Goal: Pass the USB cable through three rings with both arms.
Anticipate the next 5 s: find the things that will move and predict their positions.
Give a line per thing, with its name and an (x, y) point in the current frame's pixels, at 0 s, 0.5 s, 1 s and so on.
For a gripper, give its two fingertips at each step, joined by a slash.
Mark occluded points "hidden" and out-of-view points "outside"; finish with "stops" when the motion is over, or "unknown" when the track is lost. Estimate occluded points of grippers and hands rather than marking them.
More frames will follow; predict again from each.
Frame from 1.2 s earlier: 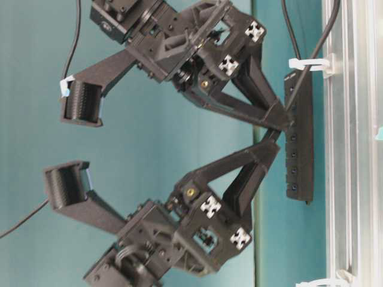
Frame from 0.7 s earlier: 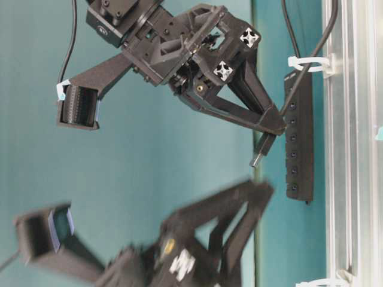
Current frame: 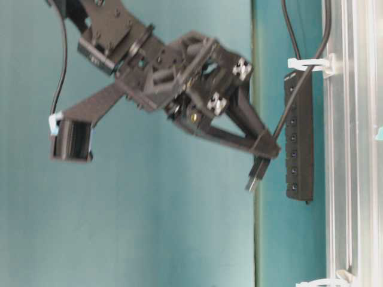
black USB cable: (296, 91) (295, 99) (297, 108) (309, 120) (322, 128) (330, 134) (332, 137) (334, 140) stops
right gripper: (277, 155)/(278, 149) (277, 168)/(278, 163) (278, 186)/(279, 180) (302, 206)/(302, 200) (325, 220)/(326, 213) (339, 234)/(340, 227) (341, 249)/(342, 243) (342, 262)/(343, 257) (343, 271)/(345, 265) (341, 275)/(343, 269) (339, 278)/(341, 272)

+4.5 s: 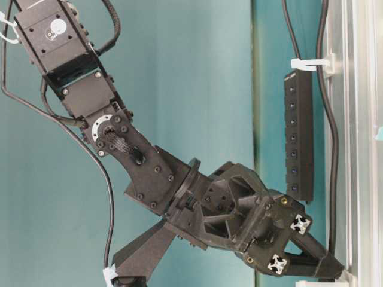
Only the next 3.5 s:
black USB cable: (335, 142) (333, 142) (333, 142) (333, 142) (334, 142) (333, 142) (330, 142) (325, 143)
right gripper: (341, 275)/(343, 269) (339, 278)/(341, 272) (338, 279)/(340, 273) (338, 279)/(340, 273) (338, 279)/(340, 273) (339, 279)/(334, 271) (346, 279)/(320, 263) (352, 263)/(306, 240)

